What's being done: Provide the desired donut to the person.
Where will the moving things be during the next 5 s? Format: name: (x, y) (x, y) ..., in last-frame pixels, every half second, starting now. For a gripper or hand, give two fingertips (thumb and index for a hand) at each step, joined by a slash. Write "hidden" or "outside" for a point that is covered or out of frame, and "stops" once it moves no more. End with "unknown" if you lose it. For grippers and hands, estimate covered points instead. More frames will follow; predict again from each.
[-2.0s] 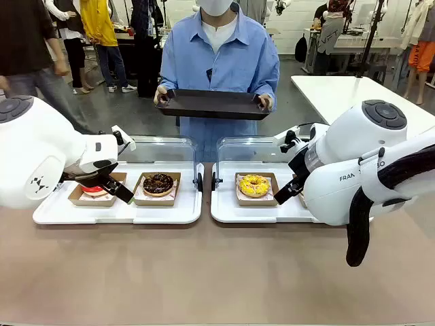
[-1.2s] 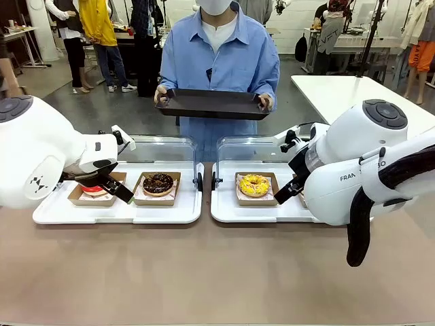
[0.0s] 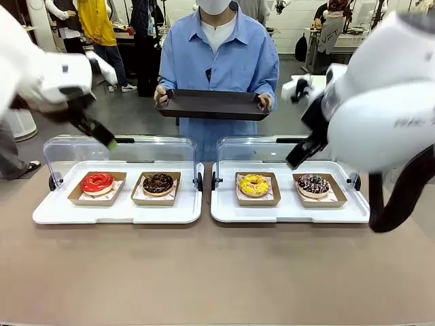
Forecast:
black serving tray: (213, 104) (212, 104) (213, 103) (213, 103) (212, 103) (212, 103) (214, 103) (213, 103) (210, 104) (209, 104) (204, 104)
hand on the right: (259, 97)/(263, 106) (258, 97)/(262, 106) (258, 96)/(262, 105) (258, 96)/(262, 105) (258, 95)/(262, 104) (257, 95)/(262, 104) (259, 95)/(263, 105) (260, 96)/(264, 105) (261, 94)/(265, 104) (277, 81)/(279, 96) (327, 83)/(335, 86)
robot's left gripper: (114, 149)/(90, 133) (93, 105)/(66, 87) (94, 105)/(66, 87) (101, 110)/(79, 98) (57, 92)/(71, 96) (8, 109)/(32, 106) outside/(20, 111) outside outside stops
robot's right gripper: (316, 151)/(290, 168) (344, 91)/(312, 109) (344, 91)/(312, 109) (341, 89)/(313, 104) (345, 103)/(343, 105) (378, 115)/(381, 120) (406, 119)/(423, 128) (415, 121)/(431, 129) (419, 110)/outside stops

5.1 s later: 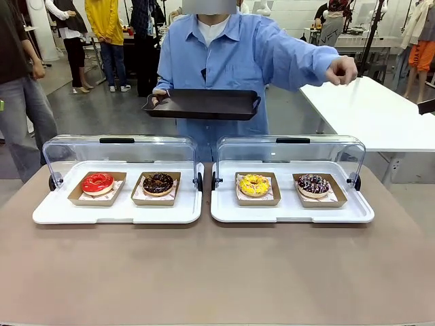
hand on the left: (167, 93)/(156, 104) (163, 92)/(154, 103) (159, 91)/(149, 102) (157, 89)/(147, 102) (160, 90)/(149, 103) (163, 91)/(152, 104) (164, 91)/(154, 103) (166, 91)/(156, 102) stops
hand on the right: (337, 84)/(347, 84) (321, 98)/(330, 120) (316, 101)/(327, 122) (314, 99)/(326, 120) (316, 100)/(327, 121) (318, 100)/(329, 121) (318, 101)/(328, 123) (317, 101)/(326, 124) (315, 102)/(322, 126) stops
robot's right gripper: (419, 110)/outside (419, 110)/outside (419, 110)/outside (415, 118)/(432, 126) (381, 144)/(403, 161) (351, 166)/(368, 191) (350, 172)/(366, 197) (349, 172)/(365, 196) (341, 182)/(354, 206) (334, 186)/(344, 209) (333, 190)/(341, 212)

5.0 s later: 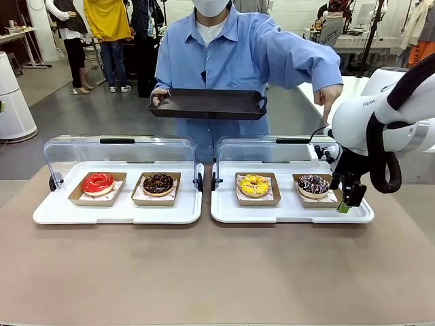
chocolate donut with white drizzle in paper box: (319, 190) (319, 190) (319, 190) (319, 190) (319, 190) (319, 190) (320, 190) (321, 192) (321, 193) (318, 192) (329, 182)
hand on the right: (316, 103)/(323, 126) (315, 103)/(322, 126) (315, 104)/(322, 127) (313, 105)/(321, 130) (313, 105)/(321, 131) (314, 104)/(322, 128) (307, 98)/(313, 114) (280, 95)/(285, 103) (259, 98)/(265, 111) stops
robot's right gripper: (333, 190)/(341, 212) (331, 189)/(339, 210) (331, 192)/(339, 213) (331, 194)/(338, 214) (332, 196)/(338, 214) (331, 199)/(338, 217) (332, 208)/(335, 215) (332, 211)/(333, 213) (332, 211)/(333, 211) (329, 205)/(329, 206) (344, 196)/(344, 196)

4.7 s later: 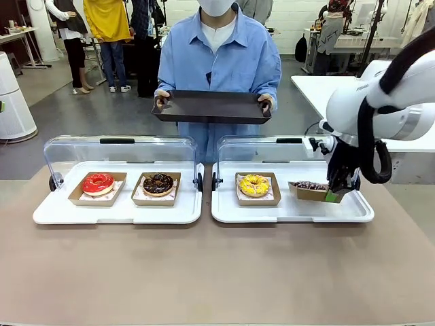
chocolate donut with white drizzle in paper box: (317, 191) (337, 177) (335, 139) (327, 117) (326, 116) (326, 115) (326, 115) (302, 101) (278, 94) (262, 103) (249, 113)
black serving tray: (211, 107) (213, 109) (216, 109) (217, 108) (212, 118) (209, 124) (209, 125) (209, 124) (209, 123) stops
hand on the left: (169, 95)/(160, 107) (165, 98)/(161, 109) (169, 97)/(164, 108) (171, 96)/(164, 107) (163, 103)/(155, 117) (158, 107)/(148, 123) (155, 108)/(147, 124) (155, 108)/(147, 124) (156, 107)/(148, 123) stops
hand on the right: (258, 99)/(265, 111) (260, 101)/(267, 113) (263, 100)/(270, 112) (266, 99)/(273, 111) (265, 105)/(273, 121) (265, 109)/(273, 127) (263, 109)/(273, 127) (263, 109)/(273, 126) (264, 108)/(273, 125) stops
robot's right gripper: (329, 200)/(330, 200) (355, 188)/(355, 189) (359, 139)/(360, 139) (340, 123)/(341, 124) (340, 122)/(340, 122) (340, 122)/(340, 122) (340, 122)/(340, 122) (332, 109)/(332, 109) (280, 102)/(280, 103) (252, 108)/(253, 109) (261, 118)/(261, 118)

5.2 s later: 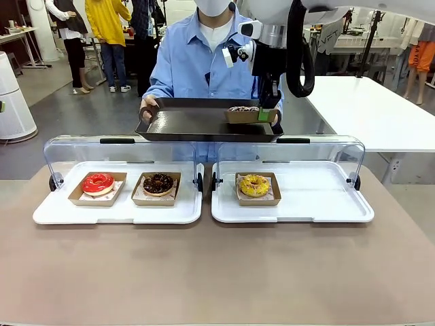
chocolate donut with white drizzle in paper box: (251, 115) (251, 117) (250, 119) (249, 119) (249, 120) (248, 119) (246, 110) (245, 102) (243, 106) stops
black serving tray: (209, 120) (209, 120) (208, 120) (207, 120) (207, 122) (206, 120) (207, 112) (211, 103) stops
hand on the left: (156, 105)/(148, 120) (156, 105)/(148, 120) (156, 105)/(148, 119) (154, 107)/(146, 120) (153, 108)/(144, 122) (151, 106)/(143, 122) (156, 99)/(148, 113) (164, 92)/(157, 104) (167, 97)/(162, 109) (169, 95)/(162, 108) (170, 94)/(162, 106)
hand on the right: (266, 107)/(274, 122) (265, 107)/(273, 122) (265, 106)/(273, 120) (264, 106)/(272, 120) (263, 105)/(272, 119) (261, 101)/(271, 116) (257, 96)/(268, 109) (255, 92)/(265, 102) (253, 96)/(261, 105) stops
robot's right gripper: (262, 120)/(262, 120) (261, 123)/(262, 127) (257, 118)/(260, 128) (257, 113)/(262, 127) (257, 111)/(262, 127) (270, 102)/(285, 119) (341, 126)/(361, 148) (352, 134)/(369, 156) (351, 134)/(368, 156) (352, 135)/(370, 153) (364, 108)/(376, 120)

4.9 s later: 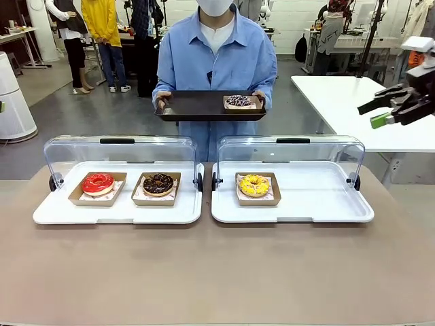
chocolate donut with white drizzle in paper box: (242, 104) (243, 105) (243, 105) (241, 106) (239, 106) (239, 108) (236, 108) (232, 109) (232, 110) (231, 111) (236, 111)
black serving tray: (211, 105) (211, 106) (210, 106) (209, 107) (208, 107) (207, 108) (204, 108) (200, 109) (199, 110) (197, 111) (203, 111)
hand on the left: (170, 94)/(162, 106) (170, 94)/(162, 106) (170, 94)/(161, 106) (170, 95)/(161, 107) (168, 95)/(160, 107) (168, 95)/(160, 107) (165, 96)/(156, 108) (162, 96)/(152, 109) (160, 97)/(151, 110) (159, 98)/(150, 111) (164, 97)/(156, 110)
hand on the right: (252, 94)/(260, 103) (252, 94)/(260, 103) (252, 94)/(260, 104) (252, 94)/(260, 105) (273, 84)/(271, 90) (260, 84)/(262, 85) (258, 94)/(260, 107) (256, 104)/(258, 130) (255, 104)/(258, 130) (255, 105)/(258, 131) (260, 104)/(261, 128)
robot's right gripper: (358, 114)/(371, 126) (404, 97)/(416, 110) (423, 115)/outside stops

